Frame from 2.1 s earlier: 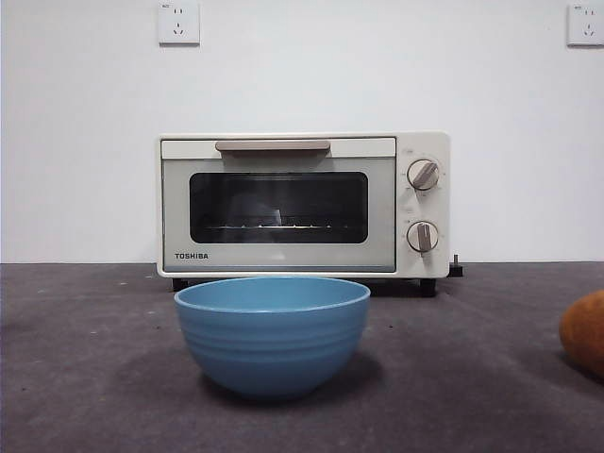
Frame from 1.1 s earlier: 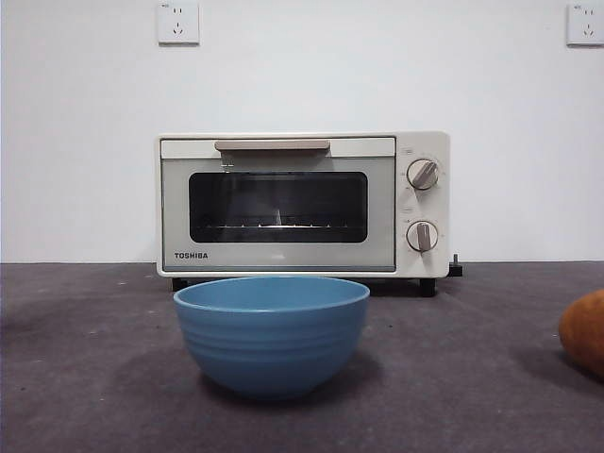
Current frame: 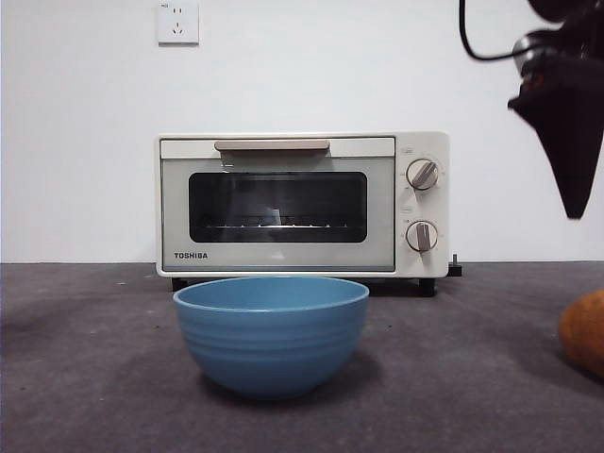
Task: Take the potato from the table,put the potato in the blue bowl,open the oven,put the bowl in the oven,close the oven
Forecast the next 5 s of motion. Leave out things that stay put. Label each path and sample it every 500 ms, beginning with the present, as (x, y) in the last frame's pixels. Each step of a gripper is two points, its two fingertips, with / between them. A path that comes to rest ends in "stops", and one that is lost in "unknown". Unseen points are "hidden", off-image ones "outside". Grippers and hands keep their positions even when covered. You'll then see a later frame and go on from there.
orange-brown potato: (587, 334) (587, 334) (575, 323) (472, 211) (291, 222) (281, 283) (280, 321) stops
left gripper: outside outside outside outside outside outside outside (76, 107)/(82, 101) (173, 104)/(177, 99) (217, 102)/(221, 98) (237, 139)/(243, 136)
right gripper: (574, 218)/(602, 217) (553, 317)/(602, 317) (557, 329)/(597, 318) (418, 210)/(517, 197) (244, 221)/(336, 213) (221, 271)/(324, 267) (222, 182)/(331, 203) (398, 29)/(417, 32) (514, 14)/(519, 14) (541, 53)/(547, 54) (551, 37)/(556, 40)

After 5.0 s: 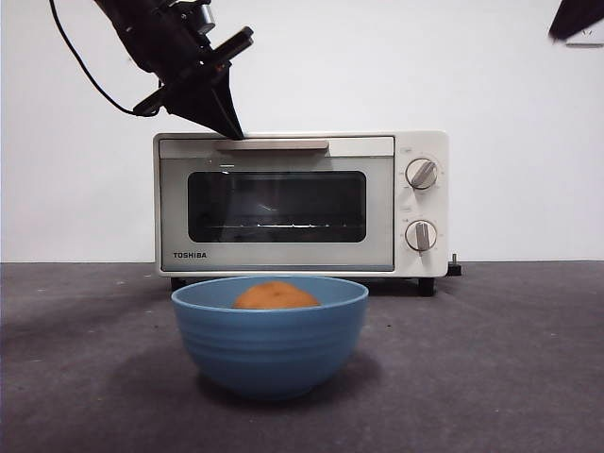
oven door with glass window: (277, 205) (277, 205) (276, 205) (276, 205) (275, 206) (272, 209) (267, 229) (263, 253) (259, 276) stops
left gripper: (238, 141)/(243, 138) (245, 141)/(250, 138) (245, 142)/(250, 139) (254, 145)/(260, 142) (253, 146)/(259, 143) (234, 163)/(239, 159) (221, 207)/(227, 203) (211, 258)/(218, 253) (183, 252)/(189, 248) (72, 81)/(81, 76) outside
right gripper: (551, 37)/(557, 40) outside outside outside outside outside outside outside outside outside (520, 101)/(529, 106)

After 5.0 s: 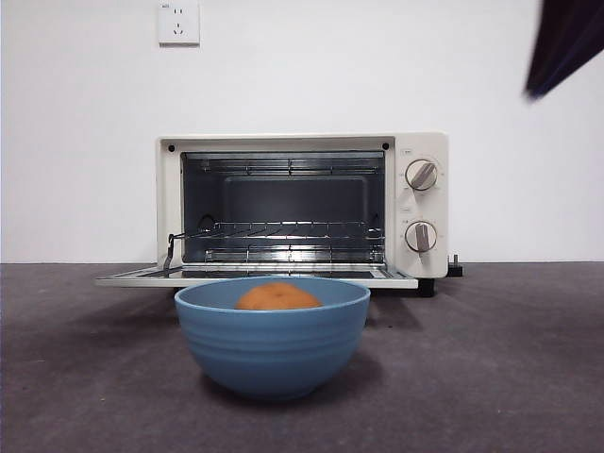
orange-brown potato: (277, 321) (277, 321) (284, 320) (258, 229) (262, 181) (294, 185) (313, 193) hidden hidden hidden hidden
blue bowl: (272, 335) (272, 335) (280, 334) (255, 241) (259, 190) (292, 191) (311, 200) (312, 206) stops
right gripper: (528, 94)/(534, 98) (348, 252)/(407, 281) (358, 309)/(387, 322) (332, 239)/(338, 249) (322, 193)/(326, 202) (338, 193)/(342, 196) (350, 201)/(355, 203) (346, 200)/(362, 209) (341, 160)/(365, 172) (338, 103)/(364, 114) outside

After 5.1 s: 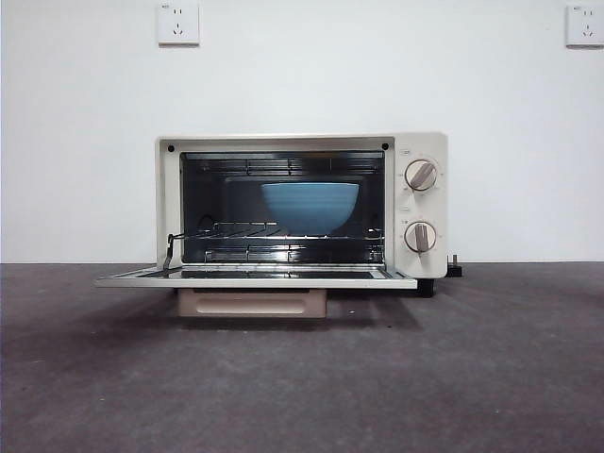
blue bowl: (311, 207) (311, 207) (311, 207) (311, 207) (311, 207) (311, 206) (312, 202) (314, 195) (312, 200) stops
oven door with glass window: (259, 279) (259, 279) (259, 279) (259, 279) (259, 279) (259, 277) (263, 253) (270, 216) (277, 205) stops
left gripper: outside (5, 110)/(9, 106) (27, 259)/(33, 253) (69, 296)/(75, 290) (91, 309)/(96, 304) (101, 309)/(107, 304) (122, 269)/(127, 265) (149, 213)/(153, 209) (167, 154)/(170, 150) (170, 136)/(174, 132) outside

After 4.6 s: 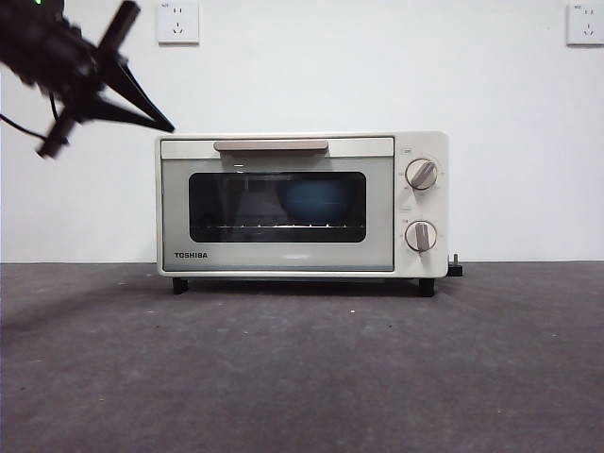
right gripper: outside outside outside outside outside outside (560, 81)/(564, 87) (555, 75)/(560, 80) (552, 70)/(557, 76) (552, 70)/(557, 76) (575, 46)/(579, 51)

